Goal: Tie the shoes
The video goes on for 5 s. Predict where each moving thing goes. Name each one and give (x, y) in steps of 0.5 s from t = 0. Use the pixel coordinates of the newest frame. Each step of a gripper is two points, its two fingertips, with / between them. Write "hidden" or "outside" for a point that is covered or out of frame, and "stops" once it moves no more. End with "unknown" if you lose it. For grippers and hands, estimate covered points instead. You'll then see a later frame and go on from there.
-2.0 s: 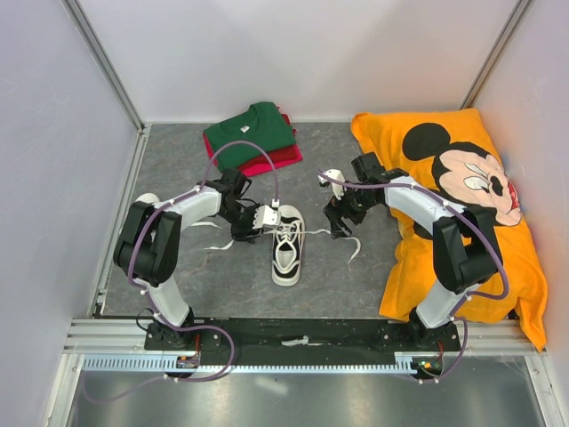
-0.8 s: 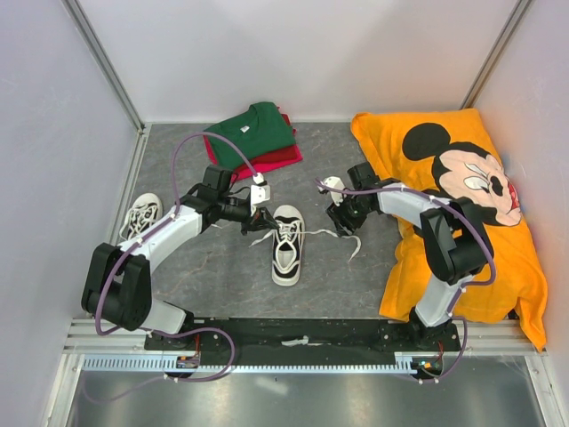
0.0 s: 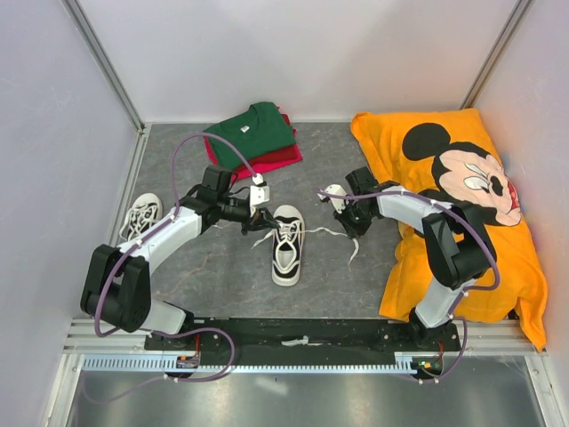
white shoelace: (297, 236) (287, 233) (281, 231) (282, 233) (279, 236) (279, 236) (278, 237) (278, 237) (277, 234) (279, 234) (285, 240)
robot's left gripper: (279, 226)/(279, 226) (280, 226)/(280, 226) (279, 234)/(279, 234) (280, 233)/(280, 233) (280, 231)/(280, 231) (278, 225)/(276, 238) (247, 226)/(242, 240) (249, 243)/(244, 252) (247, 221)/(247, 221) (246, 223)/(246, 223) (295, 262)/(295, 262)
robot's right gripper: (349, 237)/(349, 237) (309, 171)/(309, 171) (253, 210)/(259, 199) (289, 215)/(296, 205) (280, 231)/(285, 224) (281, 230)/(281, 230) (280, 234)/(280, 234) (281, 235)/(281, 235) (282, 236)/(282, 236) (279, 227)/(279, 227) (279, 226)/(279, 226)

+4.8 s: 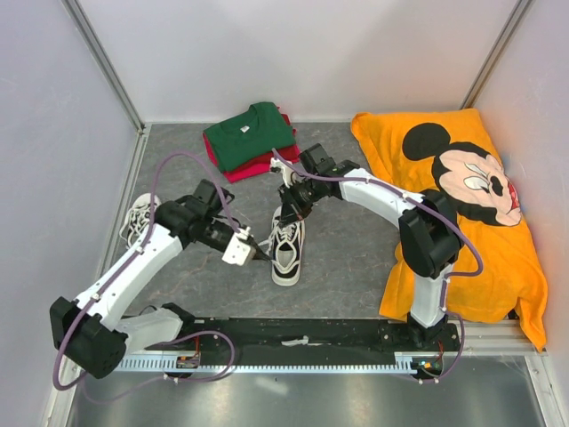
robot's left gripper: (271, 260)/(271, 260) (319, 267)/(319, 267) (327, 270)/(327, 271) (303, 217)/(299, 233) (263, 224)/(265, 233) (267, 223)/(269, 236) (266, 224)/(267, 232) (267, 231)/(267, 231) (261, 230)/(261, 230) stops
robot's right gripper: (280, 226)/(280, 226) (278, 228)/(278, 228) (283, 233)/(283, 233) (282, 233)/(282, 233) (272, 232)/(272, 232) (266, 227)/(266, 227) (265, 228)/(265, 228) (264, 229)/(264, 229) (282, 230)/(286, 223) (297, 258)/(301, 251) (296, 250)/(296, 250)

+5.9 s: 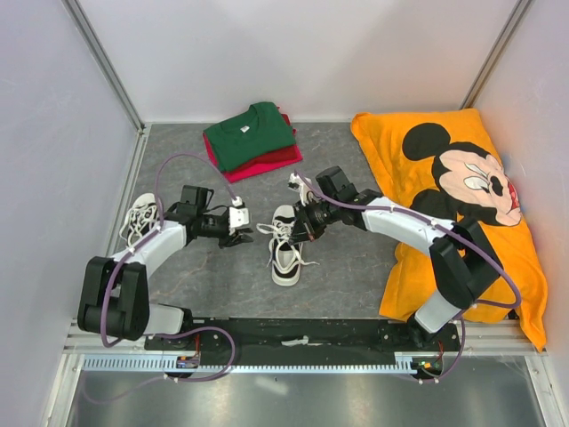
robot's left gripper: (252, 232)/(253, 239) (261, 218)/(265, 241) (274, 224)/(280, 241) (274, 229)/(280, 239) (274, 227)/(282, 237) (277, 229)/(281, 232) (276, 230)/(276, 230) (275, 234)/(275, 234) (275, 234)/(275, 234) (279, 233)/(279, 233) (280, 232)/(280, 232)
robot's right gripper: (290, 242)/(290, 242) (285, 239)/(285, 239) (278, 231)/(278, 231) (278, 232)/(278, 232) (278, 233)/(278, 233) (277, 229)/(277, 229) (279, 228)/(284, 231) (285, 207)/(291, 206) (285, 230)/(291, 227) stops

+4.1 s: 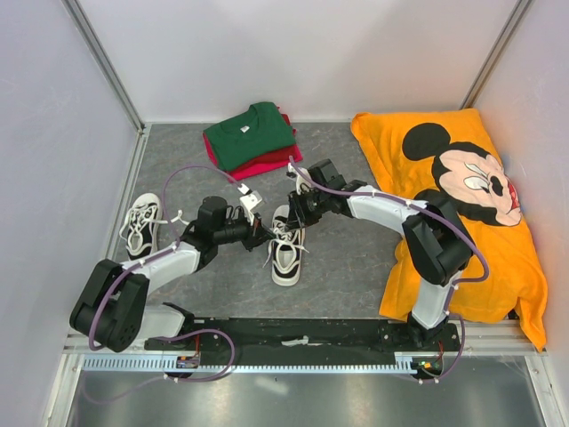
robot's left gripper: (275, 234)/(275, 234) (280, 233)/(280, 233) (280, 231)/(280, 231) (284, 231)/(284, 231) (286, 229)/(286, 229) stops
robot's right gripper: (287, 229)/(289, 228) (287, 224)/(287, 224) (287, 226)/(287, 226) (286, 225)/(286, 225) (286, 226)/(286, 226) (285, 227)/(287, 226) (296, 217)/(301, 215) (293, 221)/(296, 221) (289, 222)/(291, 222) stops

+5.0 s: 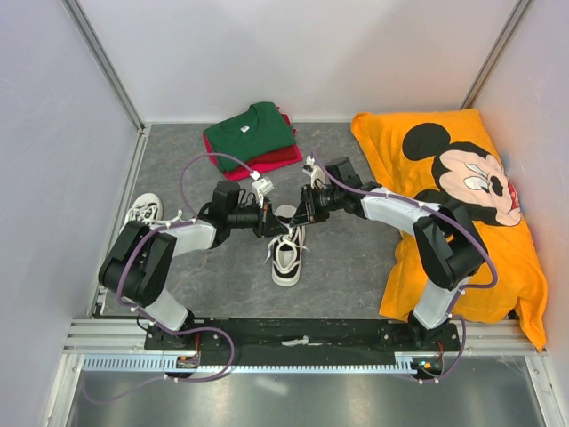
robot's left gripper: (289, 230)/(289, 230) (289, 230)/(289, 230) (289, 230)/(289, 230) (289, 230)/(289, 230) (289, 230)/(289, 230) (283, 228)/(287, 231) (262, 218)/(264, 233) (273, 212)/(267, 237) (278, 218)/(273, 231) (268, 226)/(268, 226) (258, 226)/(258, 226)
robot's right gripper: (291, 225)/(293, 224) (293, 221)/(296, 221) (291, 224)/(293, 225) (291, 224)/(292, 225) (293, 224)/(294, 224) (294, 225)/(294, 225) (294, 230)/(294, 230) (295, 234)/(295, 234) (295, 233)/(295, 233) (300, 235)/(300, 235) (312, 234)/(312, 234)

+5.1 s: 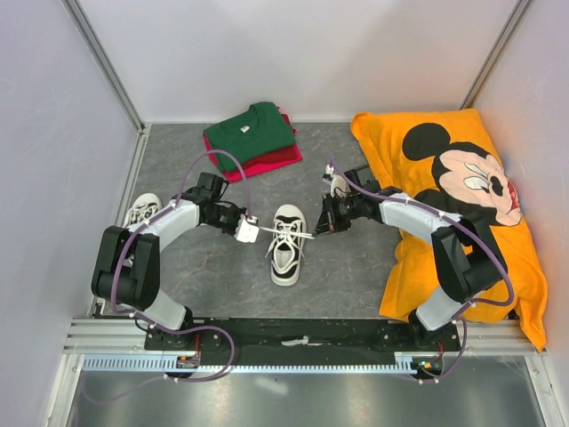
robot's left gripper: (256, 226)/(256, 226) (251, 226)/(251, 226) (251, 227)/(251, 227) (253, 225)/(250, 231) (267, 210)/(263, 221) (279, 221)/(275, 229) (278, 227)/(278, 227) (271, 223)/(271, 223) (268, 223)/(268, 223) stops
robot's right gripper: (314, 234)/(314, 234) (320, 235)/(320, 235) (324, 236)/(324, 236) (323, 237)/(323, 237) (315, 238)/(315, 238) (308, 247)/(309, 246) (308, 235)/(312, 233) (306, 229)/(311, 225) (306, 237)/(309, 233) (295, 234)/(298, 230) (295, 236)/(298, 232)

